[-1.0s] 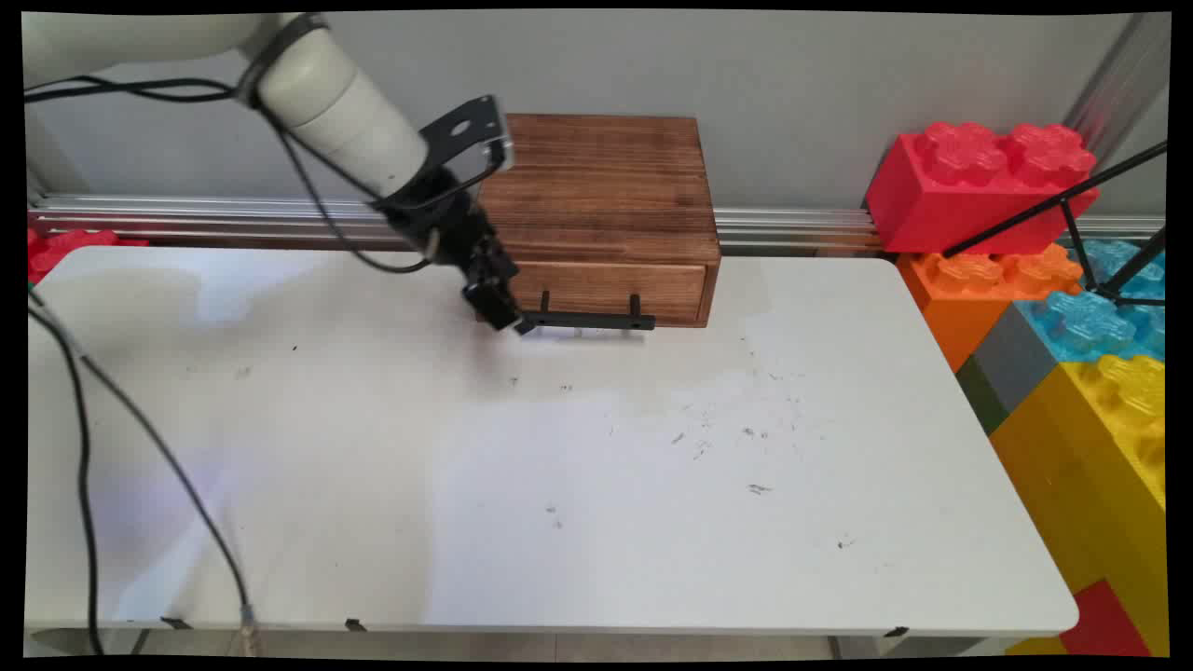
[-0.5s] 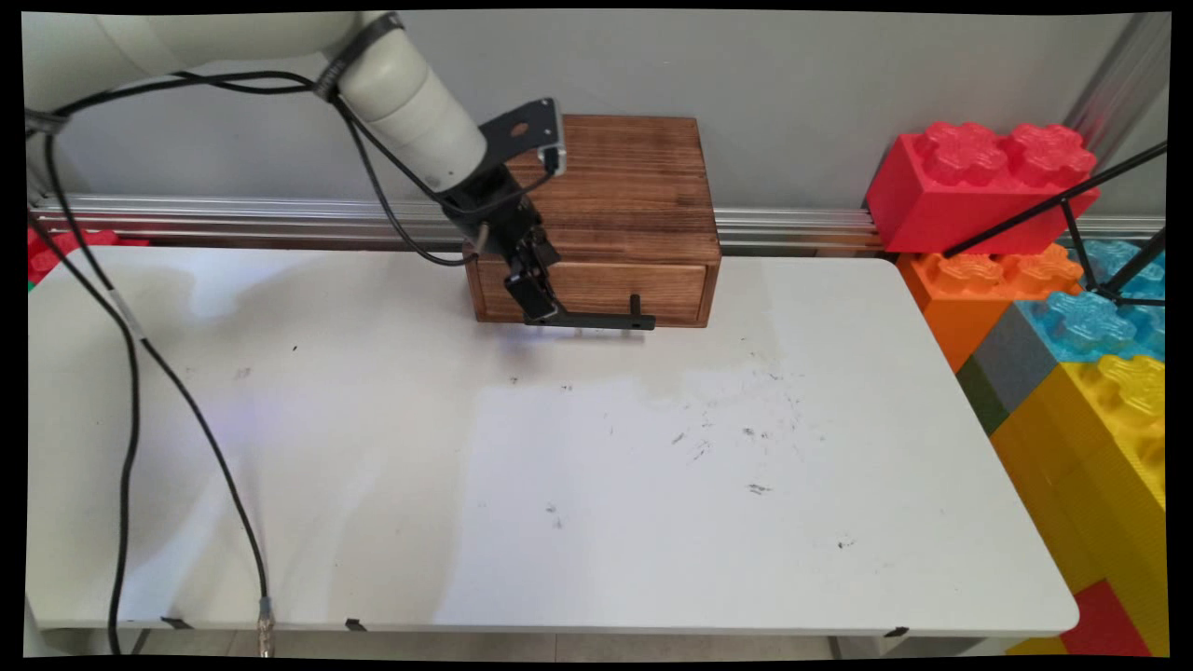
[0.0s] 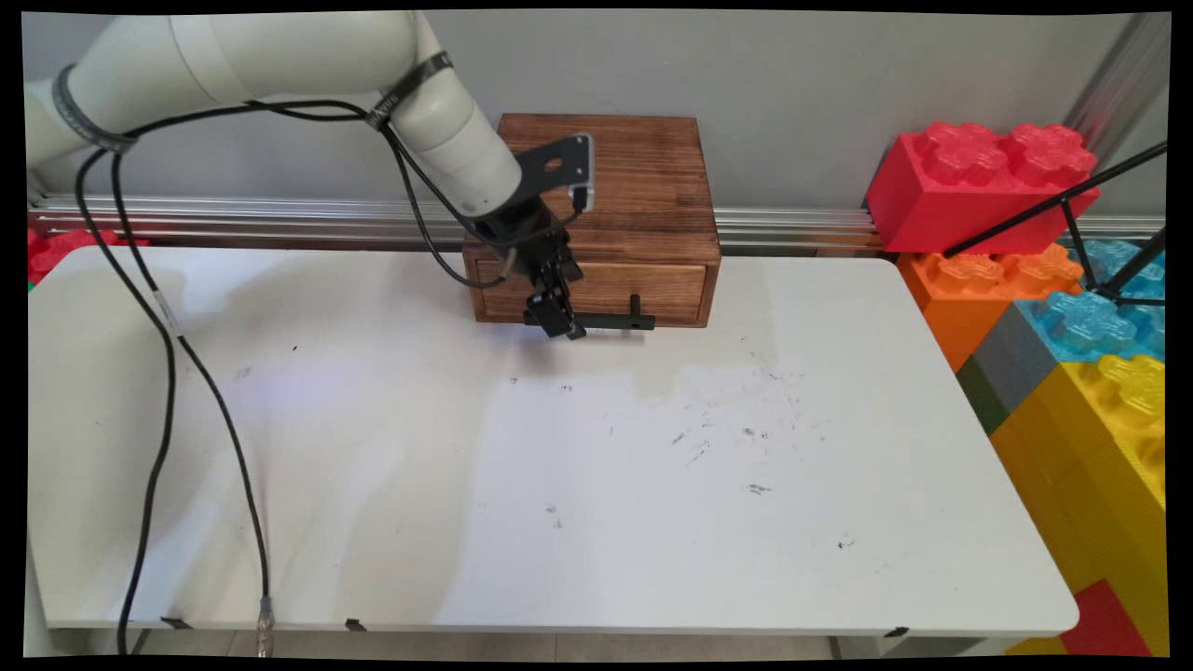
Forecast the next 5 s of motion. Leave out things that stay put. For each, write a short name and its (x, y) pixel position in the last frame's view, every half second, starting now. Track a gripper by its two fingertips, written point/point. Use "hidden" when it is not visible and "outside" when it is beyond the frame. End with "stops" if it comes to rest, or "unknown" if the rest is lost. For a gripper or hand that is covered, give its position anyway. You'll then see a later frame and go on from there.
wooden drawer with black handle: (595, 239) (595, 239) (595, 239) (595, 239) (595, 239) (595, 242) (595, 251) (595, 270) (595, 296) (593, 324) (593, 352)
blue packet: hidden hidden hidden hidden hidden hidden hidden (610, 273) (610, 298) (610, 324) (610, 352)
black robot gripper: (580, 335)/(580, 276) (583, 347)/(584, 287) (587, 358)/(589, 298) (587, 363)/(591, 303) (589, 370)/(593, 310) (589, 377)/(592, 317) (586, 391)/(590, 329) (581, 419)/(587, 354) (576, 457)/(583, 388) (566, 495)/(578, 422) (561, 537)/(572, 458)

